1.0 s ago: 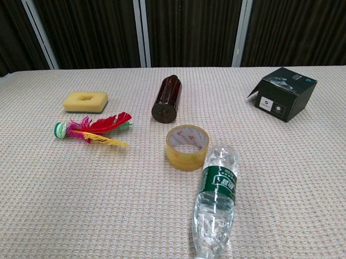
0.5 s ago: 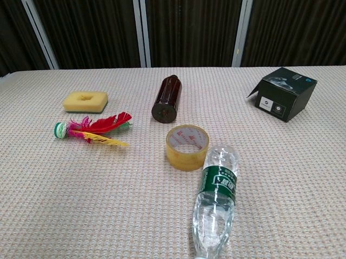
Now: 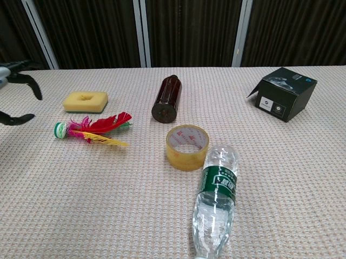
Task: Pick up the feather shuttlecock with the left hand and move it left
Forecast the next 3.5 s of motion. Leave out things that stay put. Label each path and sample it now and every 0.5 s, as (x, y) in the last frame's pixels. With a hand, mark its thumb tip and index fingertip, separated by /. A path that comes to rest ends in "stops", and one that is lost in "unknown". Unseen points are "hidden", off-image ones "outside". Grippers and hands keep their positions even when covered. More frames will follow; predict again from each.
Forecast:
colorful feather shuttlecock: (91, 129) (91, 129) (91, 134) (81, 125) (37, 124) (0, 139) (0, 154) hidden
left robot hand: (34, 115)/(41, 99) (91, 133)/(96, 117) (113, 137)/(114, 128) (99, 126)/(99, 121) outside outside outside outside

